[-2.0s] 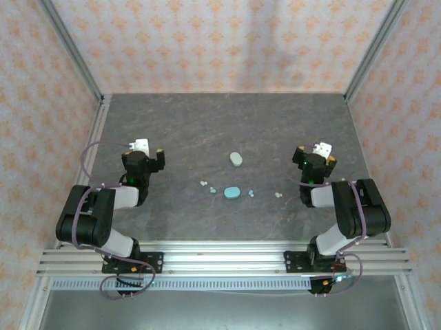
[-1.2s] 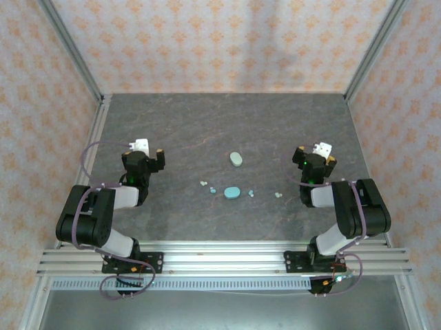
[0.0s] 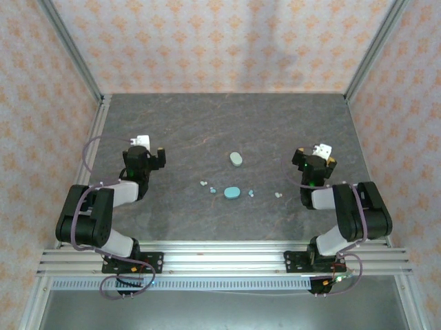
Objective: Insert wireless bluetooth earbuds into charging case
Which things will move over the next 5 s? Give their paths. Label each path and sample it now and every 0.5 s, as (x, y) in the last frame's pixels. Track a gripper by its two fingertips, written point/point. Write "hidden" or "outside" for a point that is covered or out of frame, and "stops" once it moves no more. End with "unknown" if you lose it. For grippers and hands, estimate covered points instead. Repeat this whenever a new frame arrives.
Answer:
blue earbud charging case: (232, 192) (232, 192) (232, 192) (232, 192) (232, 192) (233, 192) (235, 192) (234, 183) (236, 176) (235, 173) (229, 171)
left gripper: (128, 151)/(161, 148) (148, 149)/(179, 150) (179, 154)/(205, 166) (207, 166)/(222, 186) (228, 178)/(233, 204) (231, 181)/(232, 203) (233, 186)/(233, 199) (229, 177)/(233, 189) (229, 171)/(236, 183) (228, 168)/(236, 181) (207, 161)/(221, 174)
right gripper: (300, 149)/(332, 159) (260, 163)/(282, 152) (231, 184)/(239, 160) (242, 184)/(252, 162) (269, 184)/(283, 165) (268, 181)/(286, 165) (261, 177)/(285, 163) (255, 171)/(274, 177) (244, 171)/(256, 183) (232, 173)/(236, 181) (228, 169)/(233, 176)

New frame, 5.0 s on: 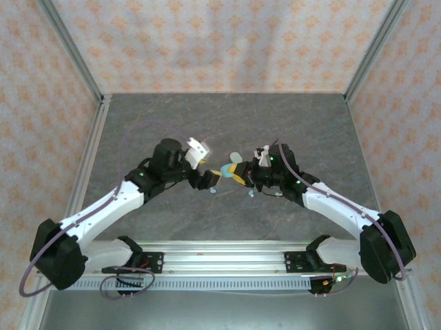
blue earbud charging case: (229, 171) (228, 159) (228, 153) (227, 151) (227, 153) (227, 154) (225, 156) (219, 161) (216, 168) stops
left gripper: (207, 161)/(221, 174) (207, 145)/(219, 157) (219, 149)/(226, 162) (220, 153)/(227, 166) (221, 151)/(227, 163) (221, 151)/(228, 163) (218, 154)/(225, 164) (212, 159)/(219, 169) (209, 165)/(216, 175) stops
right gripper: (228, 169)/(233, 176) (226, 158)/(230, 166) (227, 151)/(230, 160) (227, 150)/(230, 159) (227, 152)/(230, 161) (227, 152)/(230, 163) (235, 155)/(239, 163) (239, 164)/(244, 162) (224, 174)/(232, 165) (220, 174)/(228, 163) (217, 176)/(224, 163)

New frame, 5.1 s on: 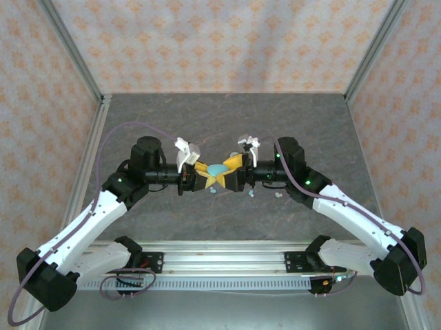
blue earbud charging case: (218, 171) (218, 171) (217, 170) (216, 170) (214, 170) (207, 169) (201, 169) (198, 169) stops
left gripper: (210, 168)/(216, 179) (210, 168)/(216, 179) (210, 169)/(216, 180) (209, 171)/(215, 182) (207, 171)/(214, 181) (201, 172)/(209, 182) (196, 173)/(204, 182) (193, 173)/(201, 181) stops
right gripper: (216, 177)/(223, 163) (217, 177)/(224, 164) (220, 172)/(227, 162) (223, 166)/(231, 158) (229, 164)/(238, 157) (236, 167)/(242, 163) (229, 178)/(235, 175) (217, 187)/(225, 191) (210, 193)/(219, 200) (209, 189)/(218, 196) (210, 185)/(216, 190)

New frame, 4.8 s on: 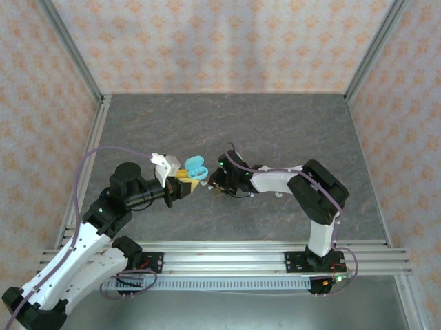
blue earbud charging case: (196, 168) (196, 168) (196, 168) (197, 168) (199, 166) (202, 164) stops
blue earbud: (211, 188) (211, 188) (210, 187) hidden (242, 171) (228, 167) (212, 167) (208, 169) (207, 169) stops
left gripper: (191, 173)/(199, 181) (191, 173)/(199, 181) (190, 173)/(199, 180) (192, 173)/(200, 180) (194, 171)/(202, 179) (196, 169)/(204, 177) stops
right gripper: (210, 185)/(218, 190) (209, 186)/(214, 189) (209, 185)/(213, 189) (220, 179)/(223, 181) (237, 170)/(240, 173) (227, 164)/(229, 167) (210, 163)/(212, 167) (207, 165)/(209, 169) (206, 165)/(208, 169) stops

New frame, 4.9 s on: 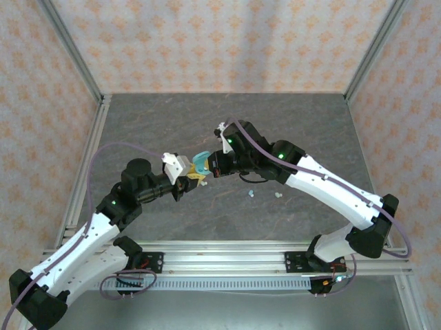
blue earbud charging case: (203, 163) (203, 164) (203, 164) (204, 164) (201, 173) (193, 186) stops
pale green earbud: (203, 183) (203, 183) (203, 183) (203, 183) (198, 163) (172, 122) (146, 102) hidden hidden hidden hidden
left gripper: (197, 168)/(205, 176) (197, 168)/(205, 177) (197, 168)/(205, 177) (197, 168)/(205, 177) (199, 169)/(204, 175) (196, 167)/(200, 170) (165, 149)/(181, 152) (147, 109)/(168, 113) (142, 100)/(155, 106) (141, 99)/(150, 104) (143, 97)/(149, 102)
right gripper: (205, 163)/(207, 167) (201, 166)/(203, 170) (199, 166)/(201, 170) (198, 166)/(200, 171) (199, 164)/(202, 169) (210, 160)/(212, 164) (223, 161)/(225, 163) (220, 166)/(222, 168) (226, 159)/(228, 161) (228, 158)/(231, 161) (229, 159)/(232, 162)

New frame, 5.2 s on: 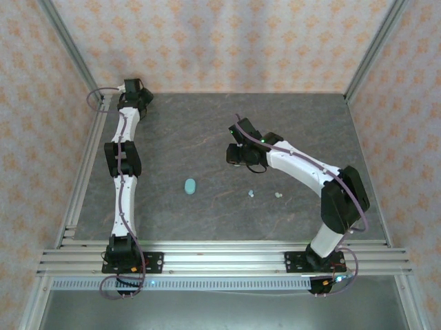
left gripper: (143, 98)/(150, 102) (147, 100)/(152, 103) (149, 101)/(154, 104) (149, 103)/(154, 106) (149, 105)/(154, 108) (154, 112)/(158, 115) (168, 127)/(172, 130) (192, 153)/(196, 155) (193, 159)/(195, 167) (191, 167)/(195, 176) (189, 176)/(196, 186)
right gripper: (229, 159)/(232, 162) (232, 161)/(234, 164) (236, 162)/(238, 165) (238, 163)/(240, 166) (239, 163)/(241, 166) (243, 166)/(246, 169) (244, 168)/(246, 171) (236, 178)/(238, 181) (237, 183)/(239, 186) (238, 185)/(241, 188) (240, 187)/(243, 190)

